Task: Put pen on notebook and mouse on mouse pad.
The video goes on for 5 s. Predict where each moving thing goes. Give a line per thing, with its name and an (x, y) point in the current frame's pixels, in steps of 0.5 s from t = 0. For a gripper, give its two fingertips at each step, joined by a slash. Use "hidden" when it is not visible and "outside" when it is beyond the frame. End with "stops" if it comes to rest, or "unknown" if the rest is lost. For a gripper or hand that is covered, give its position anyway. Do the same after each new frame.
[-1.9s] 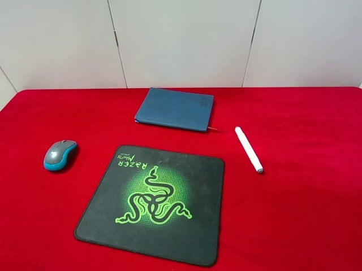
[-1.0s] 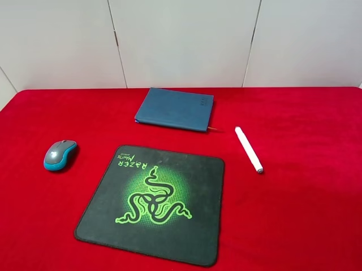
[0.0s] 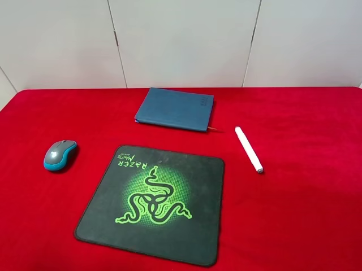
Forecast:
gray and teal computer mouse: (60, 155) (60, 155) (60, 155) (60, 155) (60, 155) (58, 155) (54, 151) (47, 146) (94, 155) (134, 166) (148, 182)
left gripper: outside (0, 136)/(24, 133) (6, 143)/(49, 142) (22, 152)/(66, 151) (36, 160)/(75, 159) (44, 158)/(67, 158) (41, 154)/(66, 154) (33, 149)/(60, 150) (79, 156)/(107, 161) (119, 166)/(147, 175) (133, 181)/(161, 191)

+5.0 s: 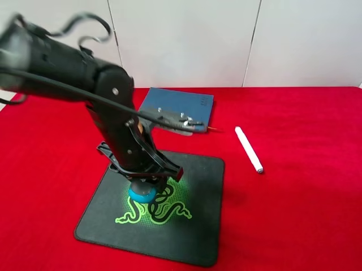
gray and teal computer mouse: (148, 183) (153, 188) (158, 192) stops
left gripper: (134, 183)/(161, 193) (138, 189)/(164, 199) (128, 185)/(172, 202) (105, 165)/(155, 185) (14, 123)/(90, 151) outside outside outside outside outside outside

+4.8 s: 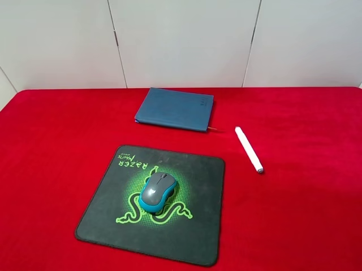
right gripper: outside outside outside (290, 114)/(336, 103) (253, 126)/(289, 113) (244, 142)/(279, 129) (238, 150)/(271, 138) (237, 155)/(269, 142) (241, 154)/(264, 144) (245, 152)/(259, 145) (247, 147)/(253, 144)

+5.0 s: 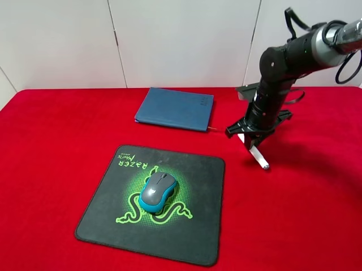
white pen: (252, 149) (231, 116) (206, 102) (186, 105) (182, 106) stops
right gripper: (249, 150)/(255, 146) (228, 117)/(233, 114) (202, 103)/(208, 99) (183, 106)/(188, 103) (179, 105)/(184, 103) (173, 106)/(188, 99) (168, 108)/(194, 96) (171, 89)/(202, 76) (185, 54)/(222, 42) outside outside

